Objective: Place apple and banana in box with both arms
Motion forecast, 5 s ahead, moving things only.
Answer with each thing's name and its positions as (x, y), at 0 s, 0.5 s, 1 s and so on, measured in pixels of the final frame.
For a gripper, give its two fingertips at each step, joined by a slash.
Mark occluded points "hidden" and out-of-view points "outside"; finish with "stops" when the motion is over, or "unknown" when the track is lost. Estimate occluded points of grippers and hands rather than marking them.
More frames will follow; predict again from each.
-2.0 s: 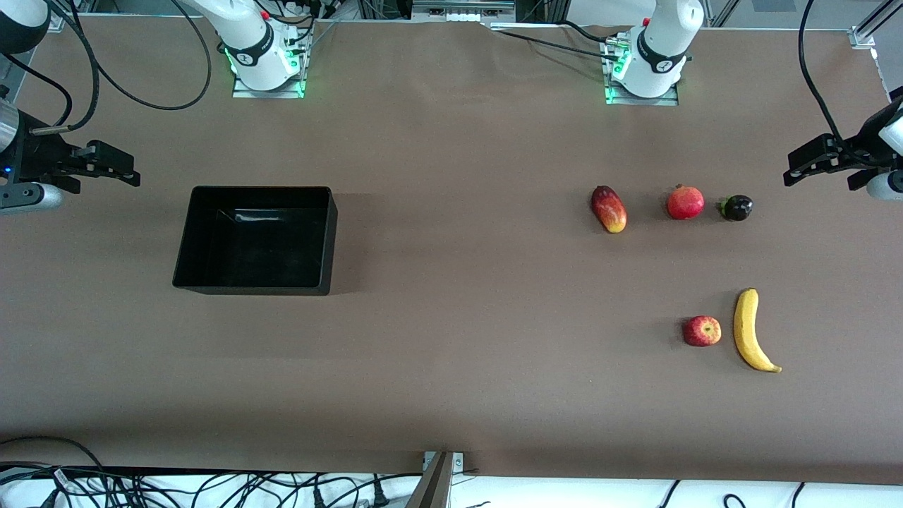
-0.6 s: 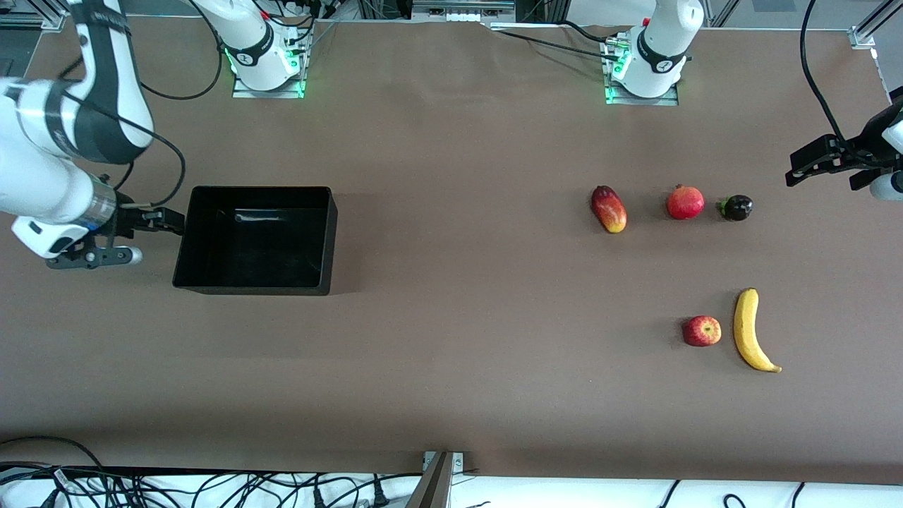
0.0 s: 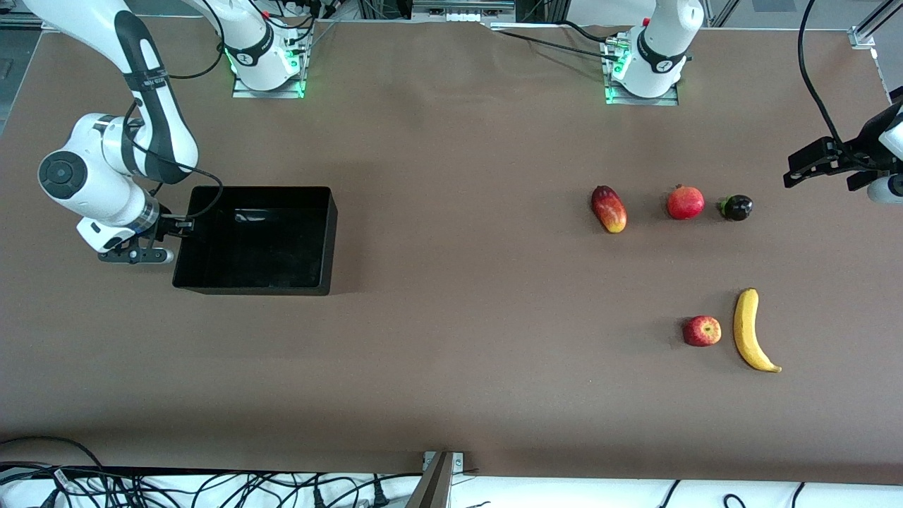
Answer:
black box: (255, 240) (255, 240) (289, 238) (337, 235) (423, 228) (490, 240) (511, 250) stops
robot's left gripper: (787, 182)/(846, 185) (785, 188)/(843, 191) (745, 276)/(796, 275) (711, 326)/(756, 324) (699, 341)/(739, 337) (691, 343)/(729, 337) (684, 342)/(711, 337) (660, 325)/(687, 317) (557, 261)/(585, 255) (495, 232)/(521, 230) (479, 235)/(504, 234)
robot's right gripper: (162, 237)/(201, 238) (179, 232)/(206, 233) (195, 240)/(197, 240) (239, 248)/(241, 247) (350, 227)/(352, 227) (422, 234)/(424, 234) (441, 245)/(443, 245) (433, 248)/(453, 248) (325, 252)/(370, 259) (226, 208)/(275, 212) (152, 173)/(204, 173)

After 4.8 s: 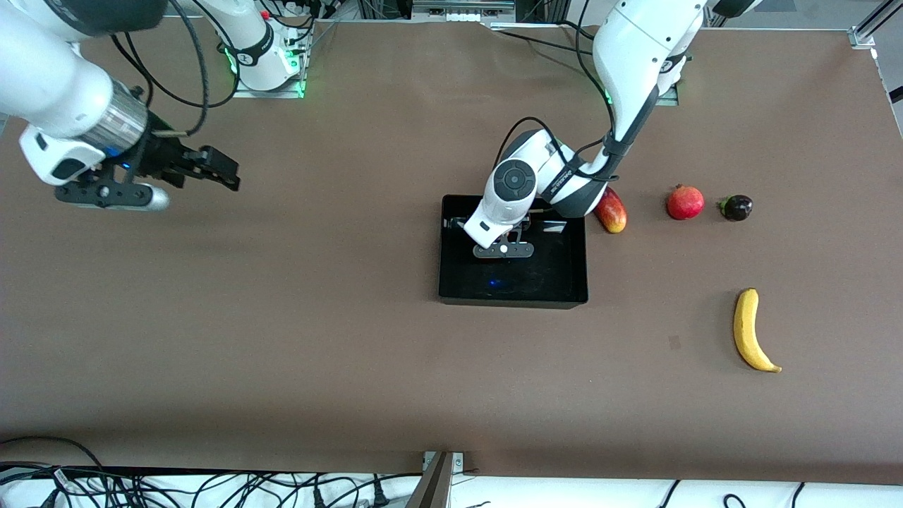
yellow banana: (752, 333) (752, 333) (752, 333) (752, 333) (752, 332) (752, 328) (752, 324) (670, 287) (567, 242) (526, 244) (528, 247)
robot's left gripper: (482, 232)/(507, 231) (477, 236)/(506, 233) (533, 257)/(573, 246) (695, 294)/(738, 293) (719, 312)/(759, 318) (723, 318)/(757, 324) (734, 320)/(749, 322) (640, 274)/(655, 274) (544, 229)/(559, 231) (508, 232)/(521, 235) (511, 241)/(524, 244)
robot's right gripper: (185, 183)/(235, 186) (131, 160)/(182, 159) (118, 158)/(171, 154) (110, 159)/(165, 156) (108, 169)/(164, 165) stops

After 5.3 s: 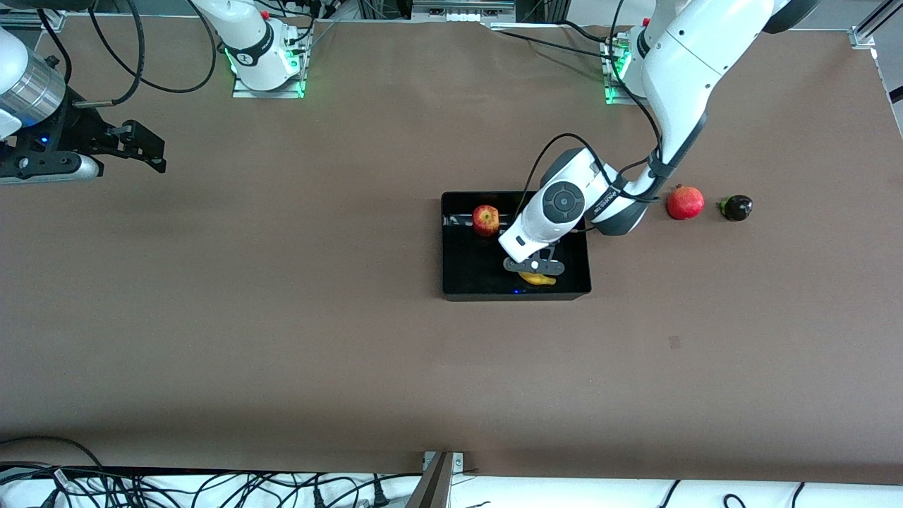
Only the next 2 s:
robot's left gripper: (510, 243)/(530, 244) (562, 237)/(606, 227) (717, 189)/(769, 182) (786, 143)/(843, 142) (789, 135)/(849, 135)

